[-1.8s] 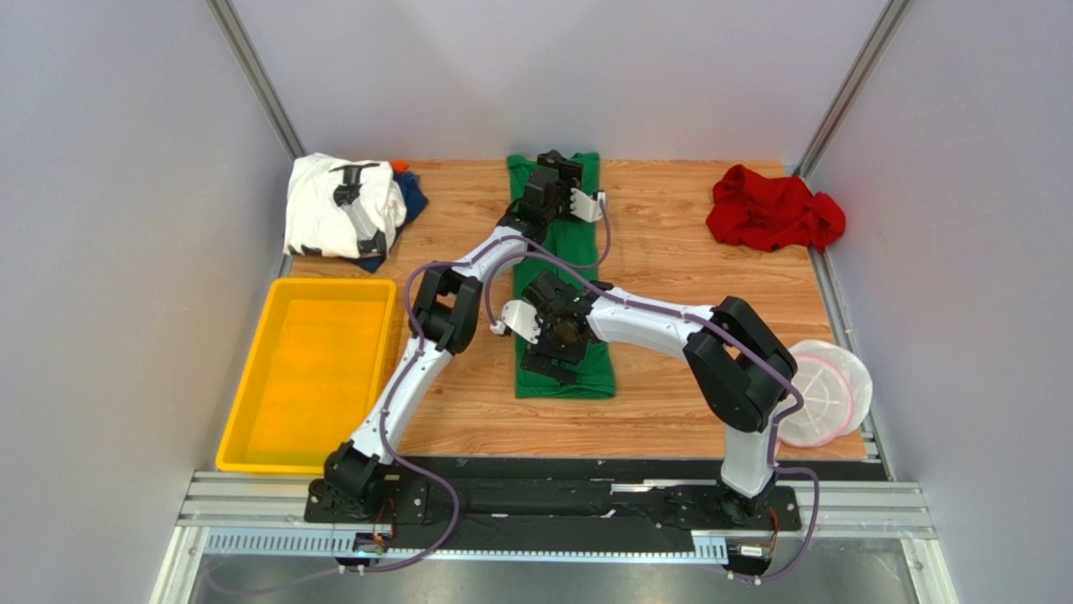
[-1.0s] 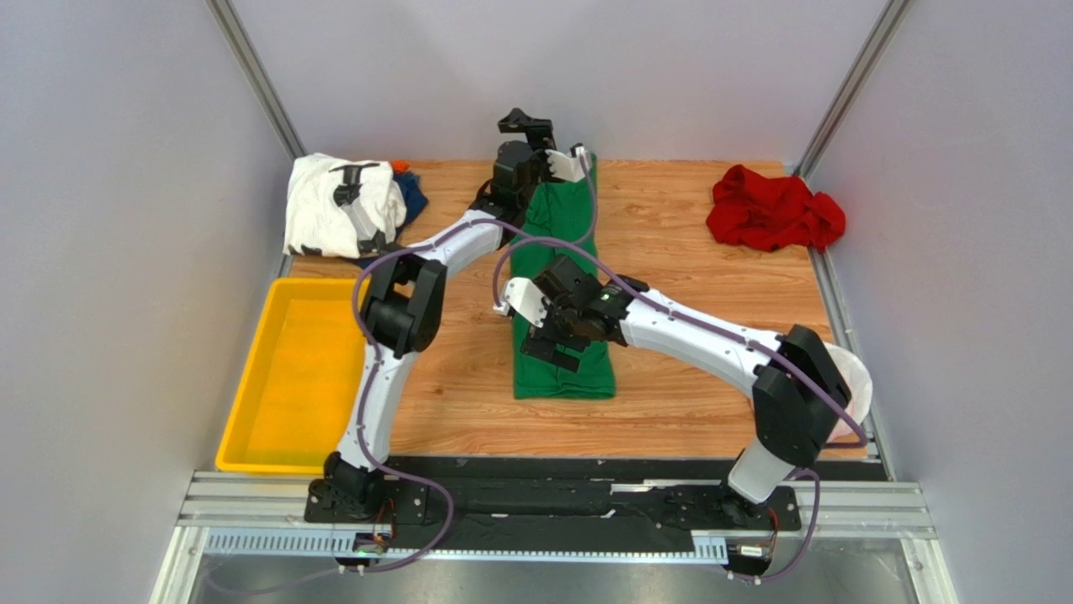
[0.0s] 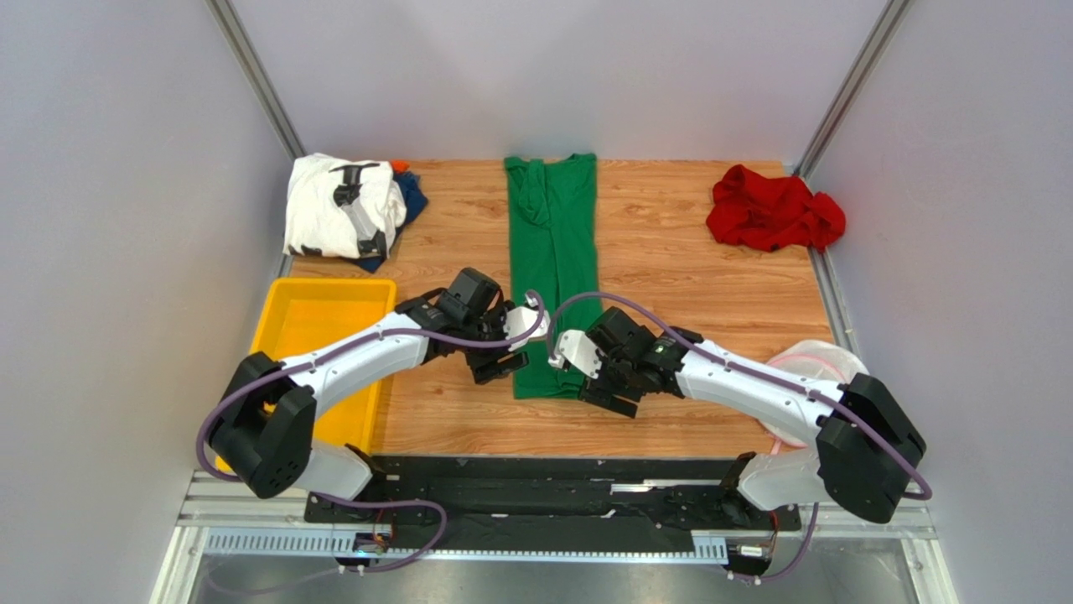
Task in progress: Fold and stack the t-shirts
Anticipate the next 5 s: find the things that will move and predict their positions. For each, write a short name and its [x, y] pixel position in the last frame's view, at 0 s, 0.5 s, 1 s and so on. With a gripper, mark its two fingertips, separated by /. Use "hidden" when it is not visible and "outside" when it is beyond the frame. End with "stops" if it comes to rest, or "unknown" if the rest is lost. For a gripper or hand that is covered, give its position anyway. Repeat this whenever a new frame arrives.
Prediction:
robot's left gripper: [499, 344]/[506, 375] [503, 375]/[506, 401] [504, 374]/[507, 399] [516, 374]/[518, 398] [522, 381]/[525, 402] [526, 388]/[529, 406] [531, 390]/[531, 392] [531, 391]/[531, 391] [522, 391]/[522, 391] [514, 393]/[514, 393] [527, 393]/[527, 393]
robot's right gripper: [617, 404]/[626, 367] [616, 408]/[623, 373] [618, 407]/[624, 373] [621, 397]/[629, 363] [616, 404]/[623, 370] [614, 407]/[619, 372] [613, 409]/[618, 374] [609, 410]/[612, 376] [599, 397]/[602, 367] [593, 394]/[595, 370] [591, 412]/[591, 391]

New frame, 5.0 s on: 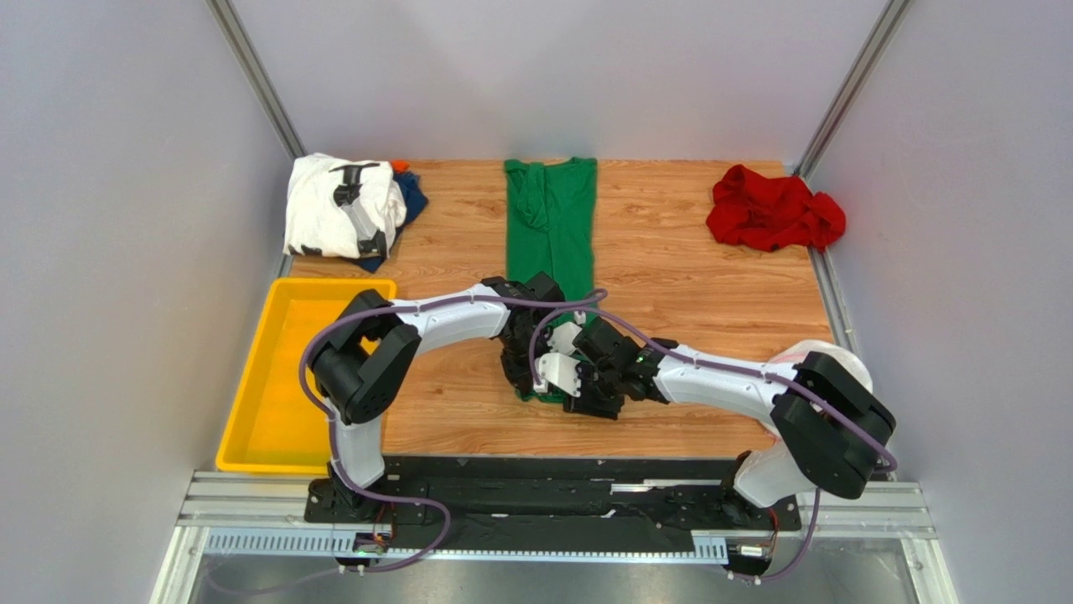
green t-shirt: [553, 280] [553, 280] [554, 281] [555, 283] [555, 273] [552, 260] [549, 250] [548, 244] stops
robot's left gripper: [527, 393]/[527, 393] [532, 394]/[532, 394] [529, 394]/[529, 394] [528, 384]/[528, 384] [524, 364]/[524, 364] [523, 298]/[523, 298] [517, 259]/[517, 259] [512, 249]/[512, 249] stops
robot's right gripper: [591, 412]/[591, 391] [591, 410]/[592, 398] [597, 401]/[597, 401] [597, 397]/[597, 397] [602, 373]/[602, 373] [598, 317]/[598, 317] [587, 283]/[587, 283] [585, 269]/[585, 269] [588, 267]/[588, 267] [584, 248]/[584, 248] [579, 245]/[580, 240]

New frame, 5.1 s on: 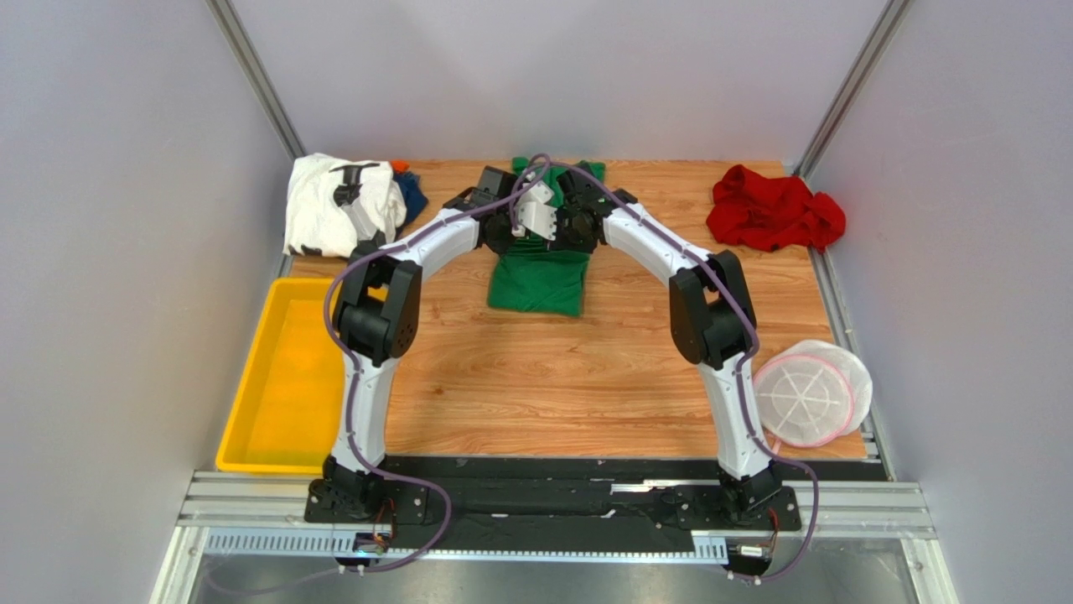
robot's left gripper: [508, 244]/[510, 246] [503, 226]/[512, 235] [507, 234]/[521, 251] [498, 275]/[508, 293] [502, 284]/[513, 295] [491, 292]/[502, 298] stops
robot's right gripper: [579, 245]/[580, 238] [575, 239]/[578, 220] [581, 269]/[586, 239] [624, 288]/[638, 264] [589, 304]/[604, 286] [579, 317]/[594, 303] [573, 313]/[587, 300] stops

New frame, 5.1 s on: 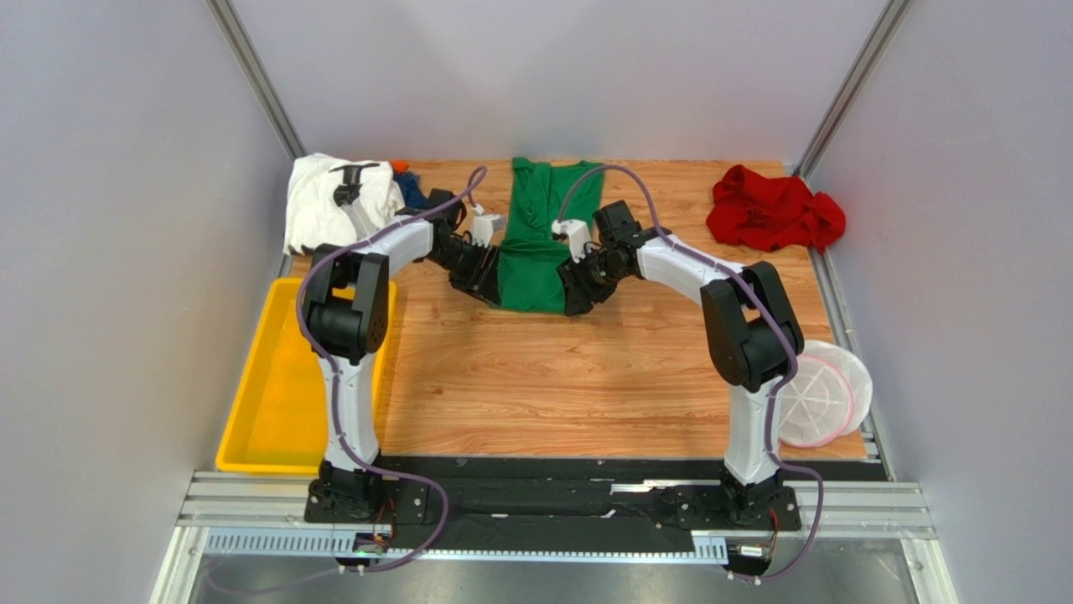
green t-shirt: [548, 238] [548, 238] [548, 250] [549, 274] [554, 288] [555, 275] [559, 273] [562, 268] [566, 262] [569, 256] [572, 253]
robot's left gripper: [490, 300]/[500, 303] [496, 304]/[497, 305] [494, 314]/[494, 314] [481, 348]/[481, 348] [479, 337]/[479, 337] [508, 247]/[508, 247] [515, 245]/[515, 245] [524, 228]/[524, 228] [530, 214]/[530, 214] stops
robot's right gripper: [567, 313]/[579, 303] [568, 317]/[572, 313] [572, 323]/[572, 323] [562, 379]/[562, 379] [560, 351]/[560, 351] [582, 298]/[582, 298] [601, 275]/[601, 275] [605, 261]/[605, 261] [616, 248]/[616, 248] [618, 241]/[618, 241] [619, 240]/[628, 229]

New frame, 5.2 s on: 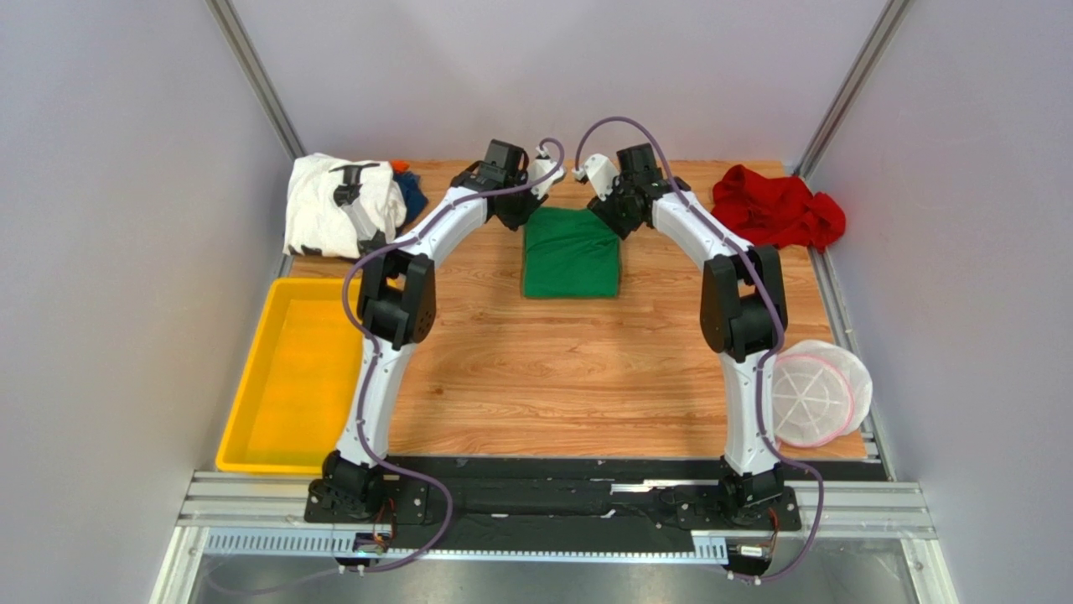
robot's left gripper: [521, 216]/[526, 222] [511, 213]/[514, 217] [507, 210]/[513, 216] [520, 213]/[530, 225] [523, 231]/[536, 244] [509, 248]/[524, 256] [519, 261]/[534, 264] [520, 261]/[536, 263] [523, 258]/[540, 258] [527, 258]/[543, 258] [536, 265]/[552, 265]
robot's right gripper: [619, 229]/[631, 214] [614, 212]/[627, 197] [622, 218]/[637, 202] [632, 227]/[662, 212] [628, 244]/[659, 237] [616, 236]/[647, 227] [599, 236]/[632, 222] [600, 236]/[634, 220] [595, 235]/[628, 218] [590, 240]/[623, 222] [587, 247]/[619, 229]

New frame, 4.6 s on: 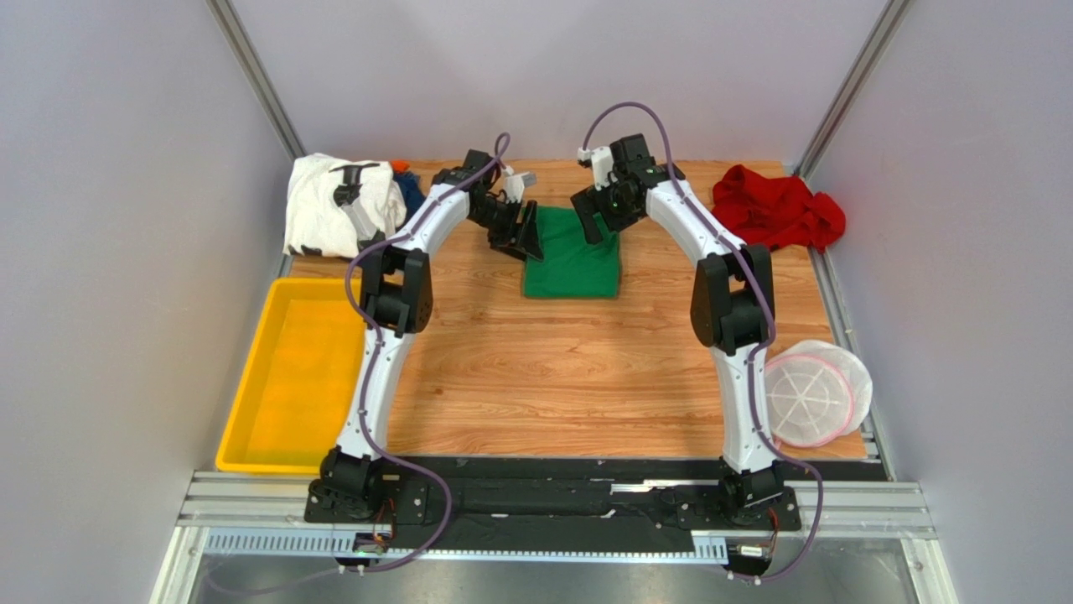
green t-shirt: [572, 253] [574, 255] [577, 257] [577, 257] [577, 257] [577, 257] [577, 257] [578, 257] [578, 260] [565, 265] [527, 255]
robot's left gripper: [528, 259]/[544, 259] [536, 265]/[552, 265] [537, 269]/[552, 269] [536, 270]/[552, 269] [516, 269]/[532, 265] [520, 268]/[536, 263] [535, 274]/[549, 268] [546, 274]/[560, 269] [556, 279]/[556, 279] [538, 277]/[538, 277] [504, 264]/[504, 264]
robot's right gripper: [590, 241]/[622, 223] [587, 249]/[619, 231] [595, 257]/[625, 236] [592, 259]/[622, 237] [591, 259]/[621, 237] [590, 259]/[620, 237] [590, 260]/[620, 238] [590, 260]/[619, 238] [589, 262]/[619, 240] [594, 269]/[624, 245] [609, 261]/[642, 236]

